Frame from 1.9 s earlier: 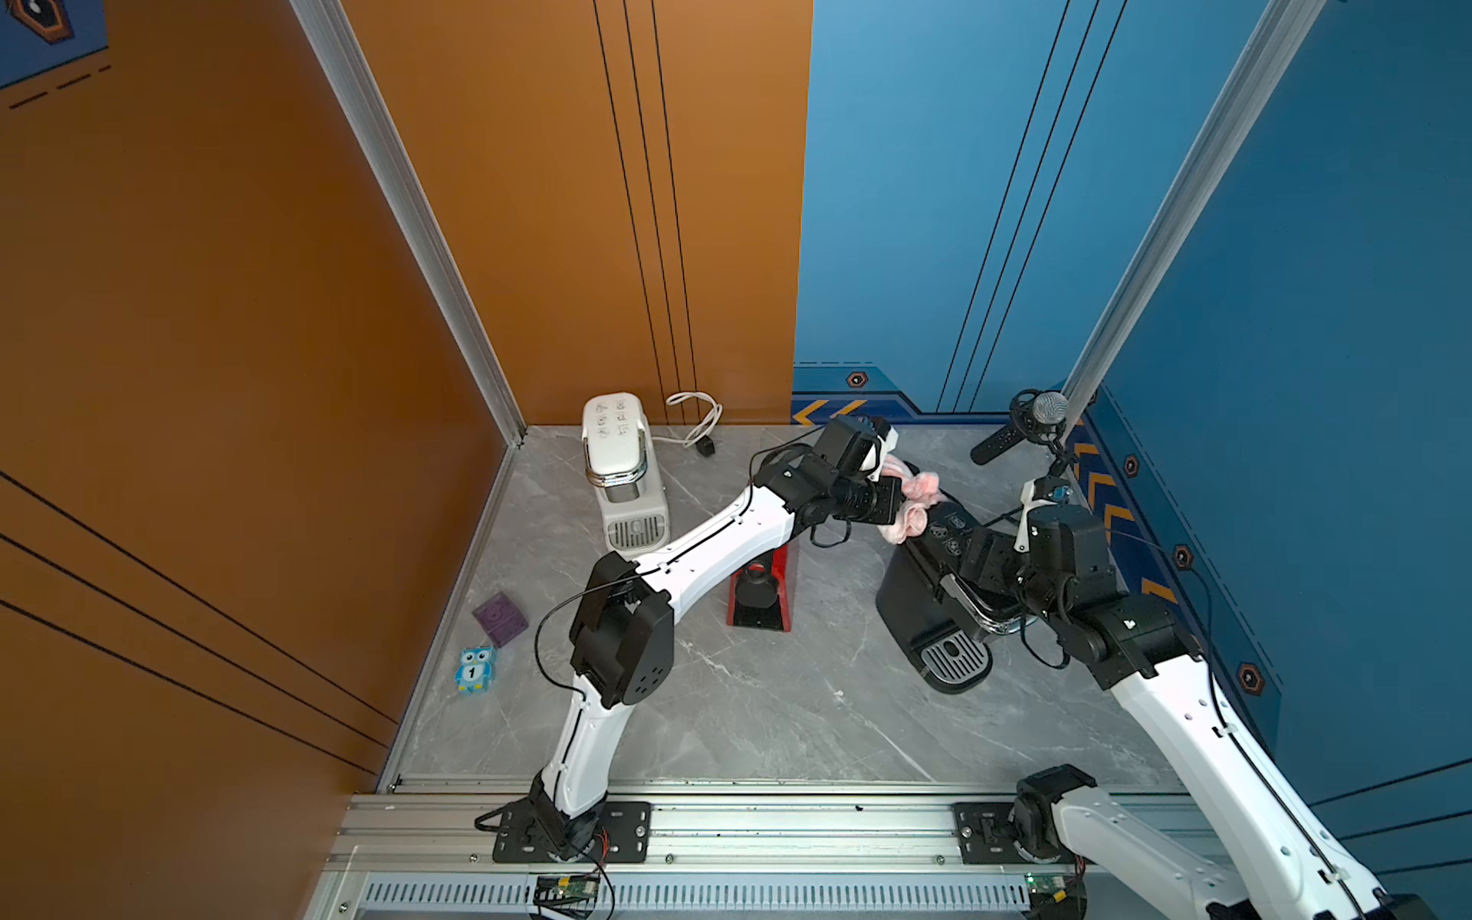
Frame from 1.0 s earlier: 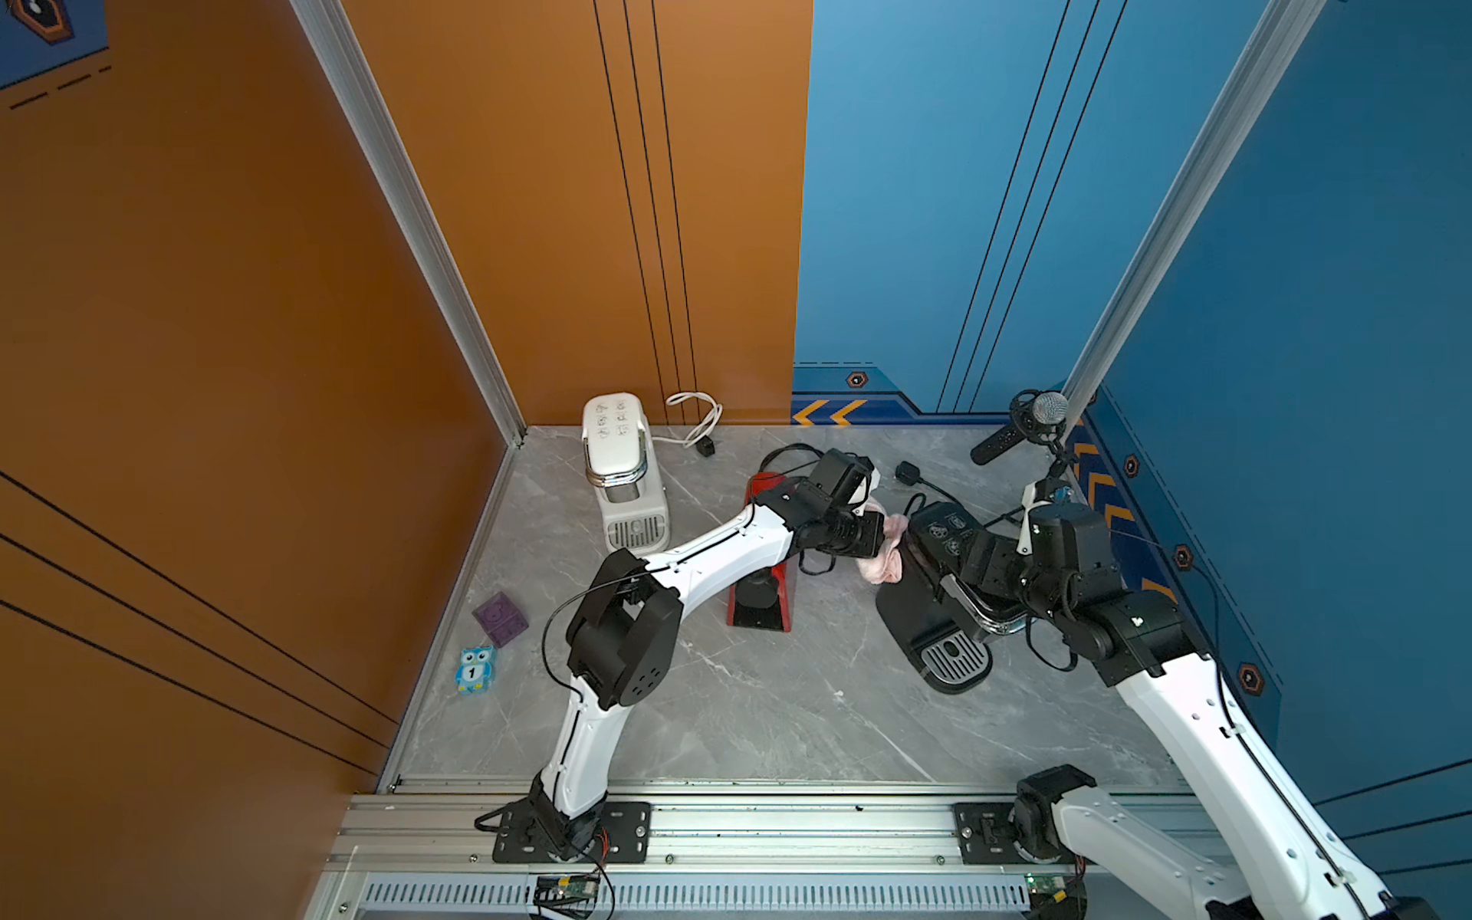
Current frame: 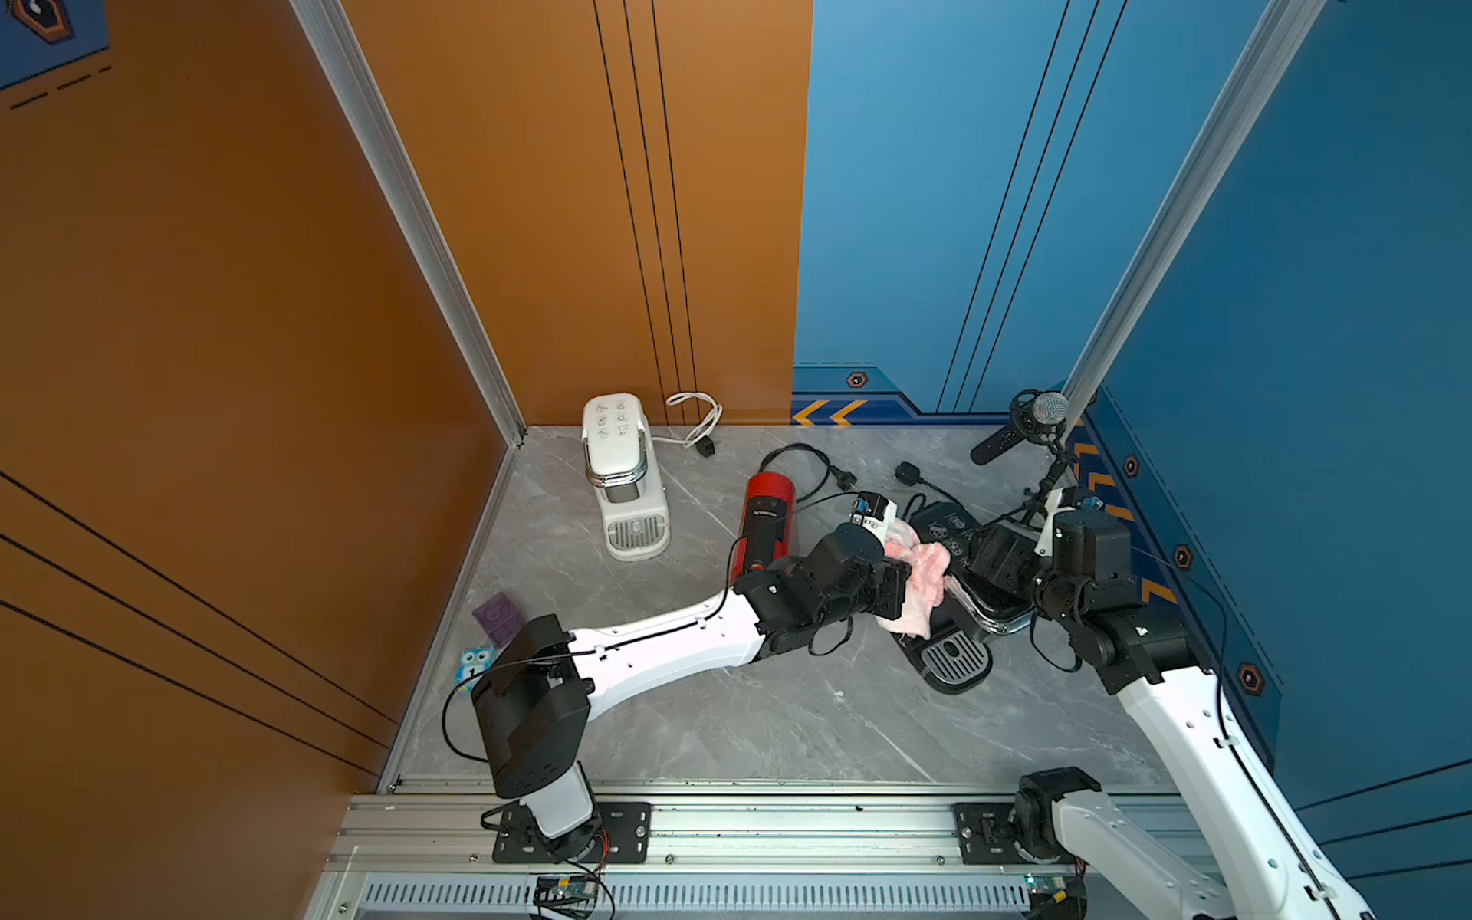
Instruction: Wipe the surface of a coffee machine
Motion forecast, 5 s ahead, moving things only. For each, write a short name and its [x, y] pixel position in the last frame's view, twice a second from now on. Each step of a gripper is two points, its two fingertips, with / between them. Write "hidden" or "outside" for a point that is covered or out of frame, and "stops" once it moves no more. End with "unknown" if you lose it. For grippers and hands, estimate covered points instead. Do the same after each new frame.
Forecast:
pink cloth: [913, 580] [902, 583] [895, 595] [892, 590] [889, 605] [885, 614] [883, 604] [882, 593] [864, 580] [837, 565] [813, 552]
robot's left gripper: [903, 565]/[908, 567] [898, 563]/[903, 564] [882, 614]/[887, 614] [895, 539]/[900, 539] [872, 601]/[877, 601] [870, 554]/[875, 553] [866, 577]/[871, 576] [862, 610]/[866, 609] [853, 558]/[858, 557] [814, 550]/[819, 550] [806, 545]/[811, 543]
robot's right gripper: [975, 537]/[1027, 562] [978, 542]/[1027, 566] [977, 542]/[1027, 566] [978, 543]/[1028, 568] [982, 552]/[1033, 577] [978, 553]/[1029, 578] [979, 554]/[1031, 581] [1035, 540]/[1079, 584] [1056, 639]/[1059, 653] [998, 688]/[998, 690] [974, 669]/[974, 671]

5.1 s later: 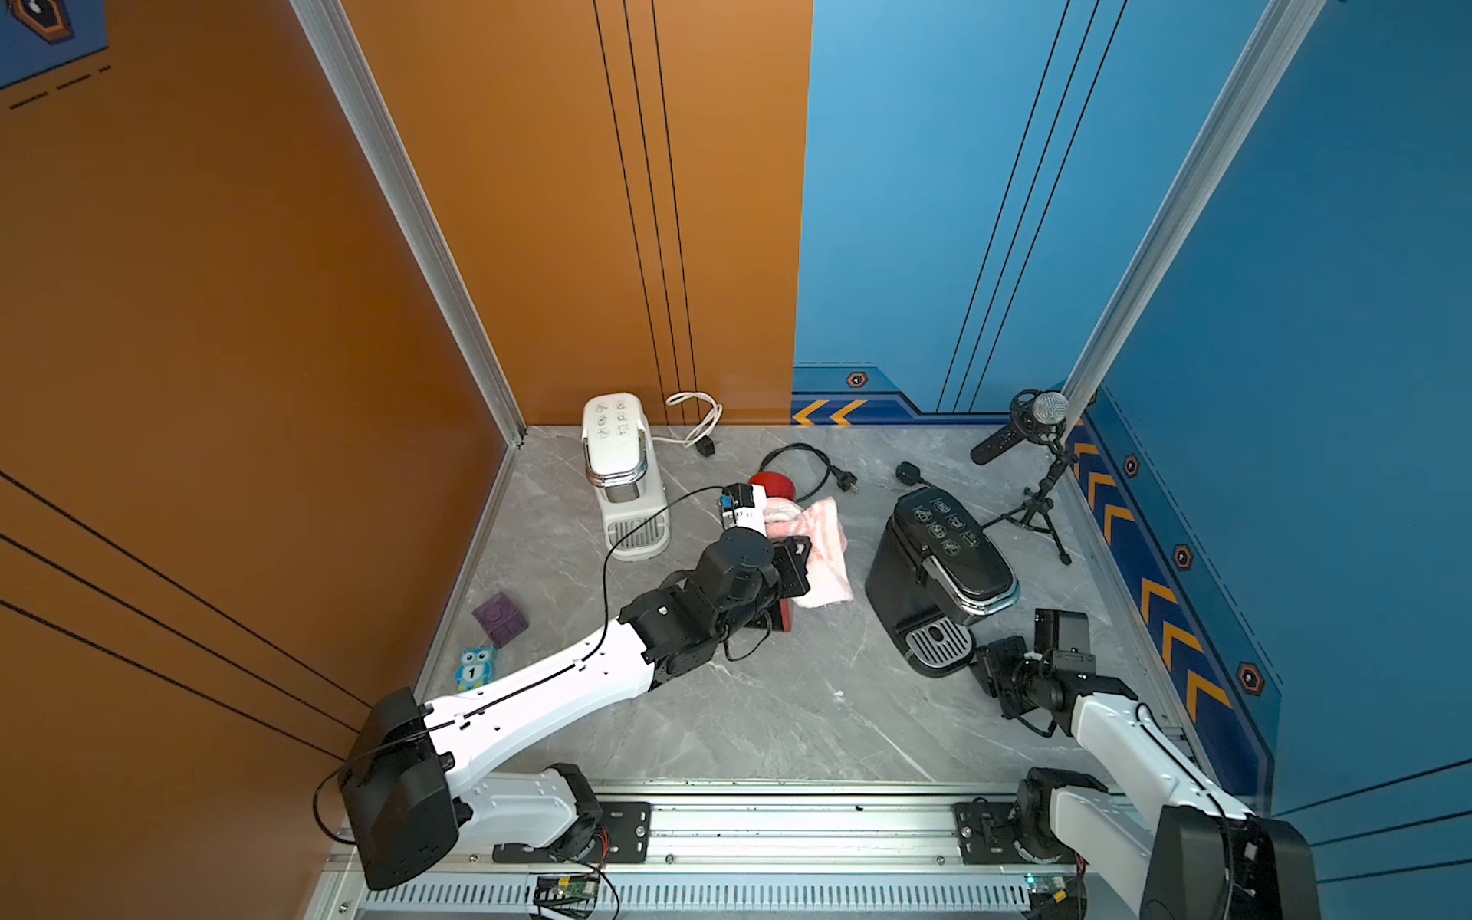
pink cloth: [810, 550] [821, 536] [816, 519] [819, 498] [854, 506] [872, 510] [859, 511] [874, 560] [913, 635] [938, 626] [945, 626]
black coffee machine: [941, 577] [906, 552] stops
robot's left gripper: [803, 542]/[808, 541] [816, 528]/[821, 527] [826, 528]/[831, 528] [819, 495]/[822, 494] [860, 506]/[862, 505] [875, 508]/[877, 507] [858, 508]/[877, 497] [803, 480]/[839, 467] [862, 528]/[918, 554] [852, 508]/[909, 536] [854, 509]/[910, 534]
robot's right gripper: [970, 665]/[970, 667] [935, 638]/[935, 640] [991, 618]/[998, 636] [926, 534]/[950, 549] [852, 516]/[869, 519] [861, 512]/[863, 512] [850, 515]/[851, 515] [911, 551]/[914, 552] [916, 639]/[921, 639] [945, 625]/[949, 626] [944, 627]/[948, 628]

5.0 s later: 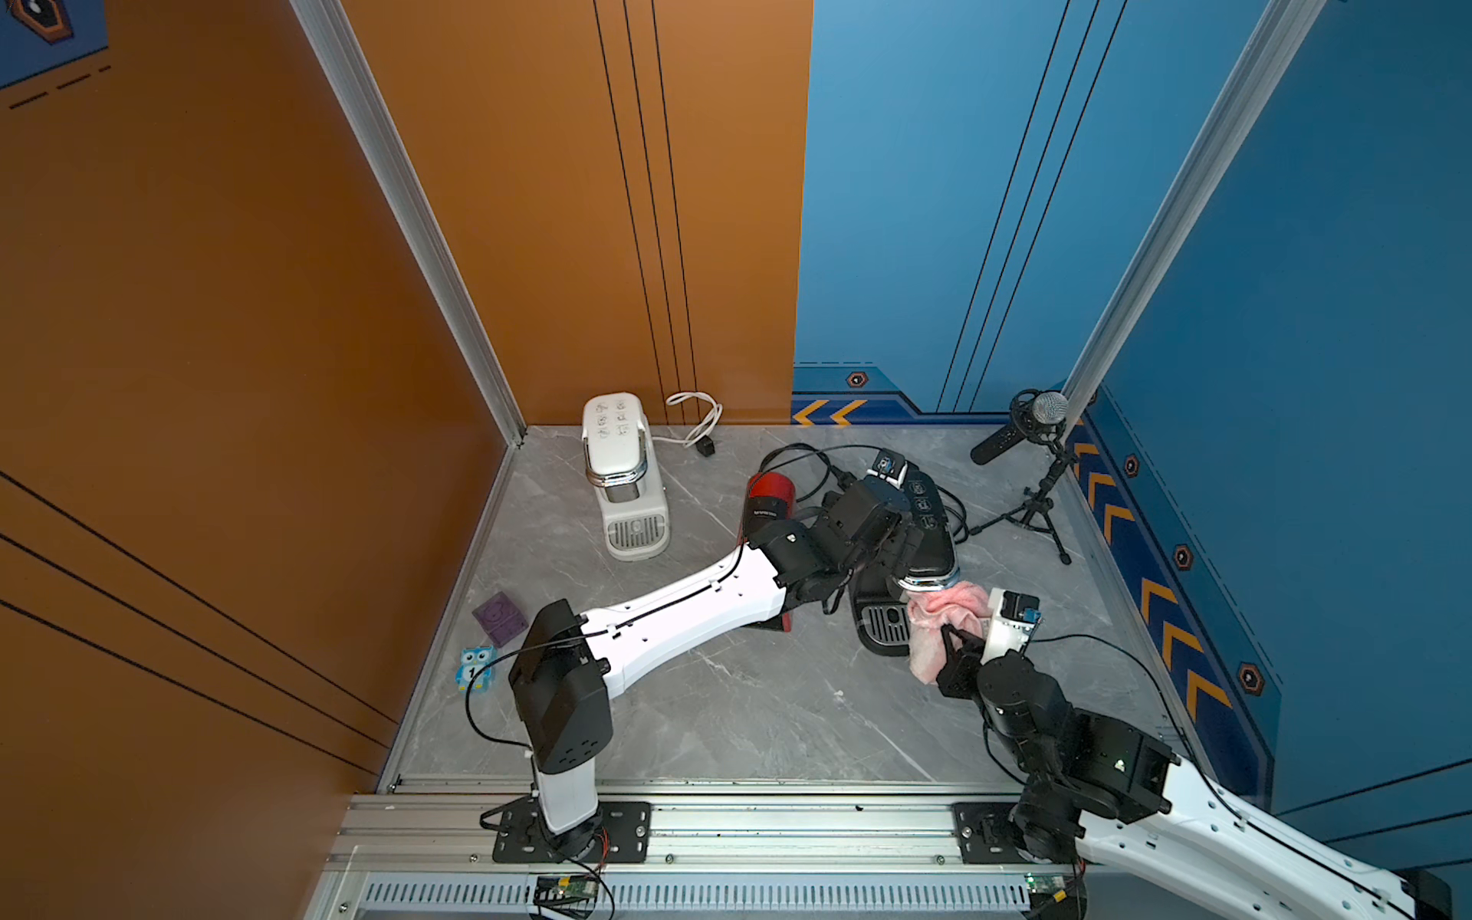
pink cloth: [945, 626] [947, 621] [948, 622] [945, 626] [937, 626] [929, 626] [934, 627] [946, 628] [915, 614] [898, 605] [885, 604]
robot's left gripper: [854, 509]/[910, 534] [856, 510]/[910, 534] [855, 511]/[909, 534] [857, 516]/[911, 537] [862, 520]/[915, 543] [863, 521]/[916, 544] [865, 526]/[914, 547] [858, 522]/[907, 542] [844, 539]/[891, 559] [841, 526]/[890, 545] [866, 489]/[915, 507]
robot's right gripper: [944, 627]/[948, 628] [909, 622]/[914, 622] [969, 617]/[973, 619] [943, 603]/[943, 606] [902, 616]/[903, 618] [890, 606]/[891, 608] [945, 623]/[946, 626] [947, 624]/[948, 627] [921, 608]/[922, 611] [900, 595]/[901, 598] [893, 597]/[894, 600]

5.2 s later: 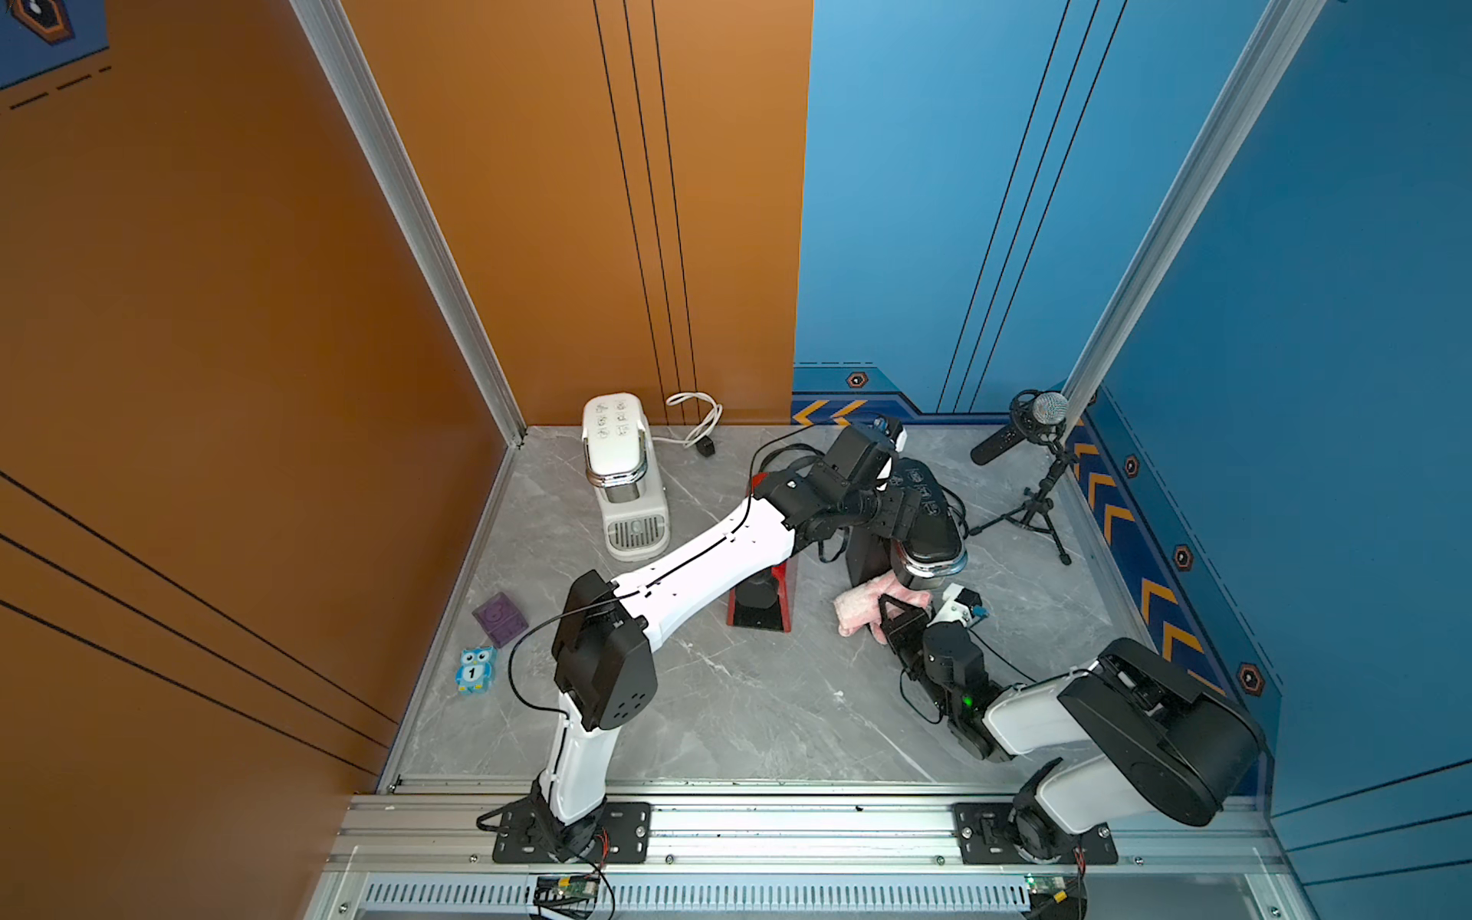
pink cloth: [879, 605] [883, 601] [882, 596] [875, 593] [867, 589] [867, 587] [864, 586] [904, 573] [902, 588] [902, 603] [914, 626]
robot's right gripper: [882, 598]/[884, 601] [884, 587]/[885, 589] [920, 577]/[920, 579] [910, 574]/[911, 577] [875, 576]/[876, 578] [903, 575]/[904, 578] [870, 575]/[871, 578] [908, 560]/[908, 563] [906, 581]/[907, 583] [894, 602]/[896, 605] [928, 618]/[930, 621]

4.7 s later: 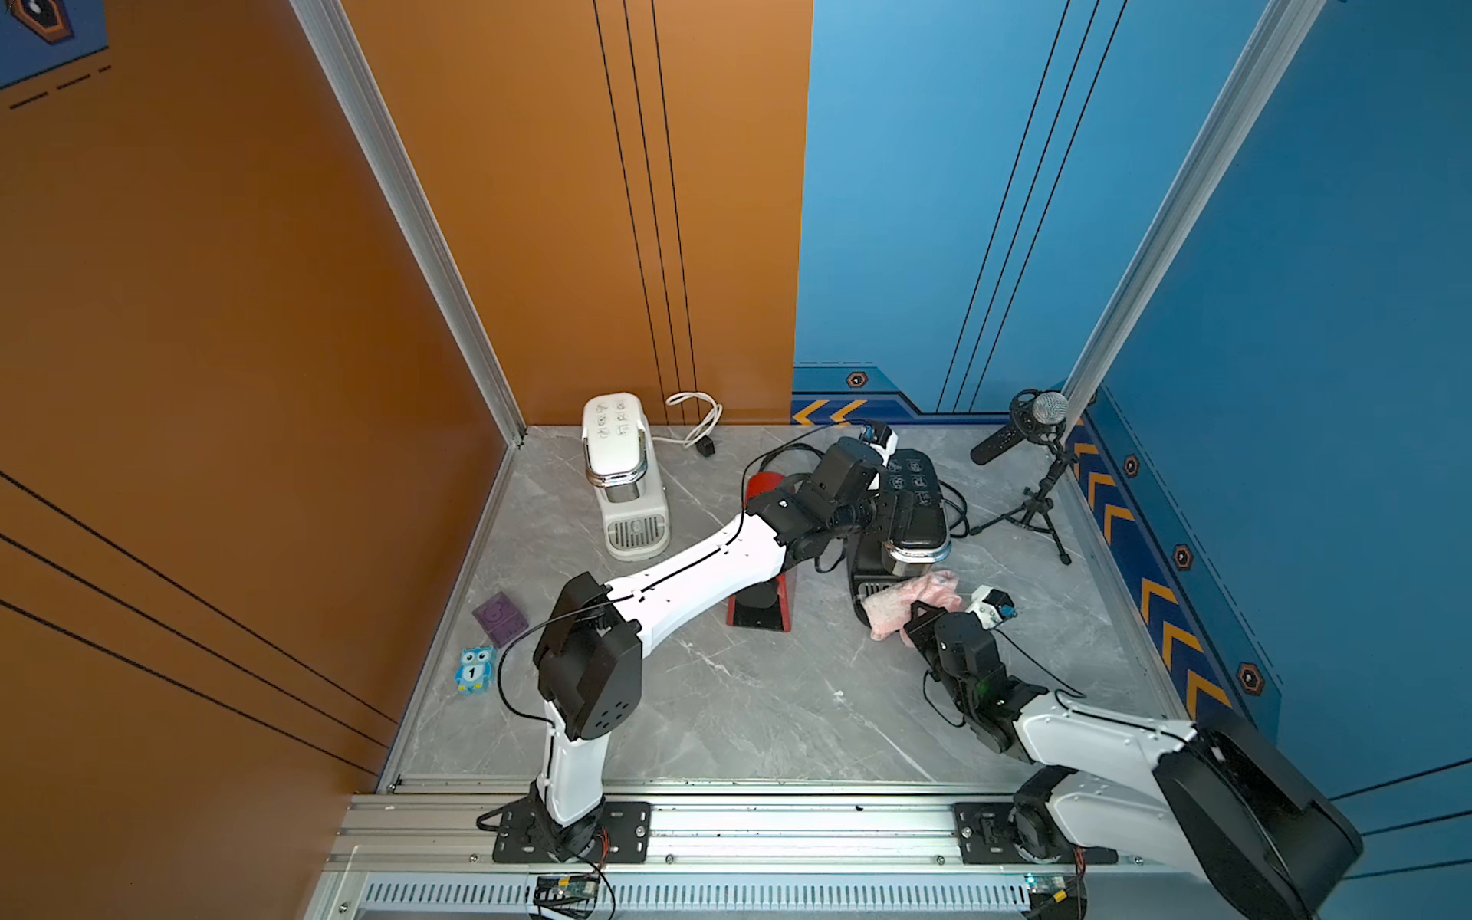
pink cloth: [911, 603] [915, 642] [904, 646] [894, 604] [891, 596] [888, 577] [824, 524] [814, 532] [810, 543] [814, 555] [818, 567]
black coffee machine: [899, 536] [897, 536] [897, 536] [887, 501] [884, 487] stops
robot's left gripper: [872, 495]/[916, 508] [844, 502]/[899, 521] [746, 497]/[805, 510] [693, 538]/[751, 541] [676, 539]/[733, 536] [663, 543]/[720, 534] [651, 560]/[706, 545] [657, 561]/[710, 546] [681, 547]/[730, 534] [681, 549]/[732, 538] [682, 575]/[736, 568]
robot's right gripper: [917, 606]/[919, 608] [921, 640]/[923, 642] [912, 645]/[915, 648] [907, 595]/[910, 598] [900, 584]/[903, 586] [889, 568]/[894, 569] [821, 525]/[825, 523] [811, 529]/[815, 527] [806, 527]/[810, 526] [809, 560]/[813, 559] [807, 557]/[811, 556]

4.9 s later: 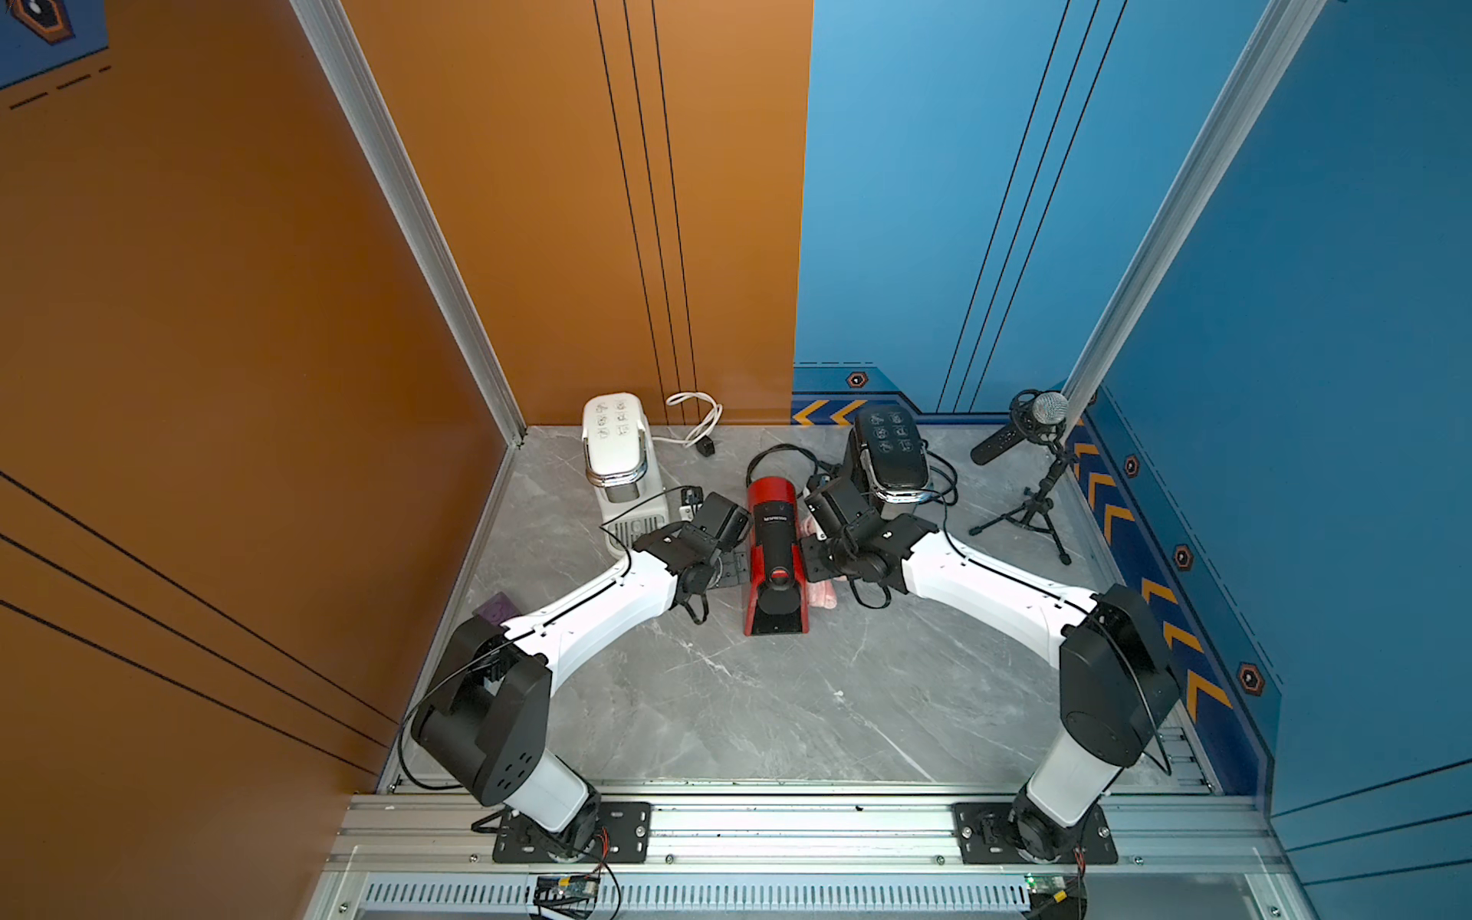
pink cloth: [819, 563] [813, 581] [808, 595] [820, 624] [844, 637] [860, 643] [860, 650] [858, 646] [845, 606] [818, 559] [808, 572]
robot's left gripper: [683, 569]/[737, 562] [678, 589]/[734, 582] [679, 586]/[735, 581] [673, 580]/[730, 575] [647, 586]/[707, 580] [646, 579]/[707, 576] [656, 571]/[717, 568] [651, 569]/[712, 565] [664, 539]/[725, 536] [685, 534]/[743, 529] [704, 531]/[761, 528]
robot's right gripper: [807, 555]/[811, 555] [798, 574]/[802, 573] [794, 581]/[798, 580] [811, 608]/[816, 607] [847, 644]/[875, 642] [871, 628]/[924, 629] [832, 634]/[892, 640] [843, 620]/[882, 626] [854, 614]/[862, 614] [821, 536]/[829, 537] [801, 573]/[808, 574]

